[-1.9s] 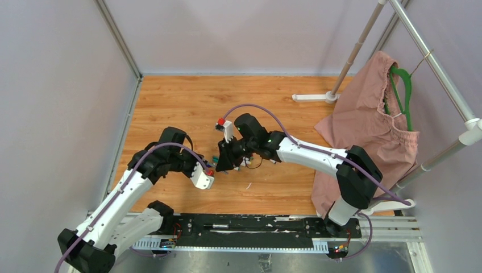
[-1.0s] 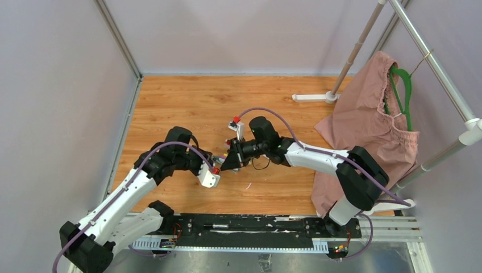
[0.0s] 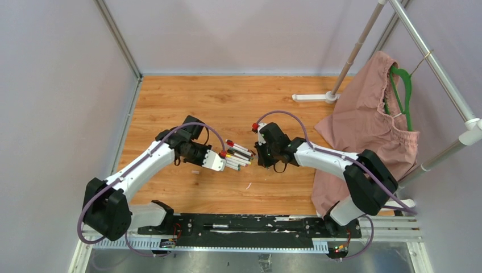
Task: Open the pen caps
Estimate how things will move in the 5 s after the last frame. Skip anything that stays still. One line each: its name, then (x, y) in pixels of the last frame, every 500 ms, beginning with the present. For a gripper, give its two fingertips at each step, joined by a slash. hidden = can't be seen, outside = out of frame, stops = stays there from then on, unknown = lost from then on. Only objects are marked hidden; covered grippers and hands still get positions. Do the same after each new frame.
white marker with brown tip: (238, 146) (238, 146) (238, 146) (238, 146) (238, 146) (236, 142) (234, 138) (231, 134) (221, 146) (216, 152) (215, 153)
reddish-brown marker cap: (228, 141) (228, 141) (228, 141) (228, 141) (228, 141) (227, 137) (226, 133) (225, 128) (214, 140) hidden hidden
robot's left gripper: (201, 157)/(201, 158) (204, 166)/(204, 166) (204, 172)/(202, 175) (205, 163)/(203, 171) (191, 145)/(193, 153) (191, 144)/(193, 152) (191, 144)/(194, 152) (193, 142)/(195, 150) (202, 138)/(200, 149) (207, 143)/(202, 153) (206, 143)/(205, 146)
robot's right gripper: (261, 162)/(261, 162) (262, 162)/(266, 160) (260, 154)/(266, 151) (252, 150)/(259, 147) (238, 144)/(243, 141) (239, 146)/(242, 144) (238, 146)/(238, 146) (233, 137)/(233, 137) (223, 150)/(223, 150) (214, 154)/(214, 154) (209, 153)/(209, 153)

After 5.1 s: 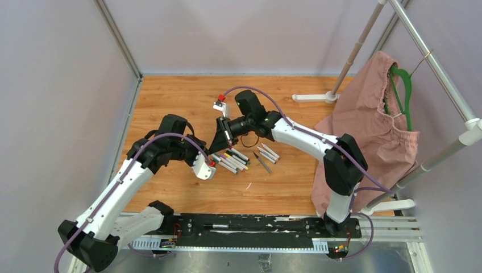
white marker with brown tip: (215, 153) (216, 153) (224, 158) (242, 171) (262, 159) (264, 161) stops
robot's left gripper: (206, 144)/(204, 147) (205, 145)/(204, 147) (211, 144)/(210, 147) (201, 139)/(200, 142) (196, 156)/(195, 159) (194, 160)/(193, 163) (193, 161)/(192, 166) (192, 150)/(191, 158) (176, 130)/(181, 142) (174, 132)/(182, 144) (185, 131)/(193, 151)
robot's right gripper: (209, 153)/(209, 153) (209, 156)/(210, 156) (217, 159)/(217, 159) (240, 173)/(240, 173) (262, 159)/(262, 159) (264, 160)/(267, 158) (263, 156)/(267, 153) (250, 152)/(255, 148) (240, 154)/(244, 151) (240, 154)/(242, 153) (239, 151)/(240, 150)

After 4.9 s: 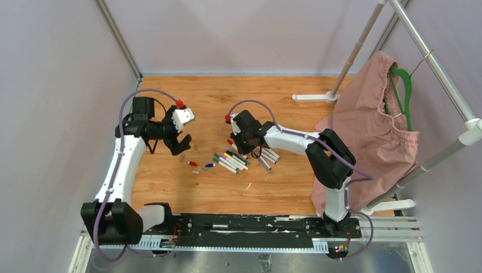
white marker with red tip: (237, 149) (227, 148) (222, 156) (220, 158) (220, 156) (220, 155) (230, 165) (244, 164) (260, 157) stops
red marker cap: (230, 142) (218, 138) hidden hidden hidden hidden hidden hidden hidden hidden hidden
robot's left gripper: (183, 128)/(191, 147) (196, 134)/(194, 158) (212, 138)/(204, 154) (208, 142)/(205, 148) (206, 144)/(205, 145) (205, 143)/(204, 144) (208, 145)/(207, 146) (197, 136)/(196, 138) (197, 149)/(197, 151) (195, 157)/(195, 158) (196, 156)/(196, 161)
robot's right gripper: (240, 152)/(241, 151) (228, 153)/(230, 152) (221, 158)/(221, 157) (217, 158)/(218, 158) (215, 158)/(220, 156) (211, 155)/(212, 155) (218, 159)/(218, 159) (240, 171)/(240, 171) (258, 158)/(259, 157) (261, 155)/(263, 154) (261, 155)/(263, 154)

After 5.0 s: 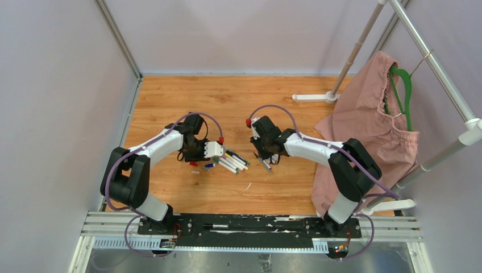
robot's left gripper: (196, 156)/(196, 161) (197, 149)/(197, 156) (191, 137)/(193, 145) (183, 134)/(185, 141) (182, 133)/(184, 141) (183, 133)/(185, 141) (184, 133)/(186, 141) (181, 133)/(184, 141) (180, 131)/(184, 138) (186, 135)/(188, 144) (207, 140)/(203, 151)
robot's right gripper: (261, 155)/(263, 154) (260, 156)/(263, 154) (259, 154)/(263, 152) (245, 165)/(246, 164) (253, 173)/(255, 171) (249, 160)/(252, 158) (237, 154)/(241, 151) (236, 154)/(240, 152) (239, 152)/(240, 152) (238, 152)/(239, 152) (228, 155)/(228, 155)

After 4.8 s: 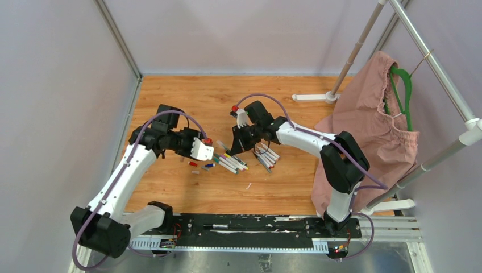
thin dark green pen: (230, 152) (225, 158) (225, 156) (225, 156) (232, 167) (245, 167) (255, 165) stops
clear pen cap: (220, 143) hidden hidden hidden hidden hidden hidden hidden (200, 158) stops
robot's left gripper: (200, 138)/(198, 149) (211, 145)/(205, 156) (208, 145)/(207, 148) (208, 144)/(207, 146) (205, 140)/(204, 142) (201, 141)/(200, 143) (205, 151)/(204, 153) (202, 152)/(202, 154) (202, 151)/(200, 159) (189, 117)/(191, 132) (182, 117)/(189, 138)
robot's right gripper: (232, 153)/(232, 153) (222, 155)/(222, 155) (216, 154)/(216, 154) (214, 157)/(214, 157) (226, 169)/(226, 169) (243, 165)/(244, 165) (255, 163)/(256, 163) (256, 167)/(260, 165) (254, 162)/(258, 160) (241, 157)/(245, 155) (238, 161)/(240, 159)

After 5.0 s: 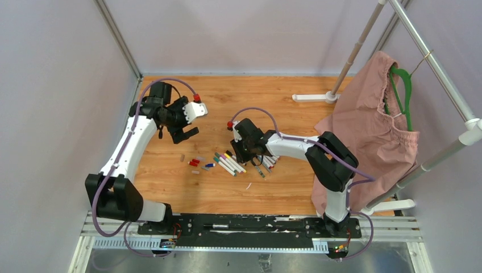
white marker with black tip: (236, 158) (236, 158) (225, 149) (218, 160) (216, 159) (216, 159) (218, 158) (221, 159) (237, 161) (252, 163) (258, 165)
black marker cap: (228, 152) (230, 151) (219, 142) hidden hidden hidden hidden hidden hidden hidden hidden
robot's left gripper: (181, 117)/(189, 138) (182, 115)/(189, 136) (197, 127)/(195, 151) (212, 140)/(203, 159) (208, 148)/(206, 151) (207, 149)/(205, 151) (206, 148)/(204, 151) (206, 148)/(204, 150) (200, 140)/(199, 142) (198, 150)/(197, 152) (198, 151)/(198, 154)
robot's right gripper: (238, 161)/(240, 159) (238, 159)/(238, 159) (228, 151)/(228, 151) (218, 161)/(218, 161) (211, 159)/(211, 159) (210, 158)/(213, 158) (208, 157)/(210, 157) (211, 159)/(211, 159) (233, 172)/(233, 172) (254, 163)/(254, 162) (256, 164)/(257, 163)

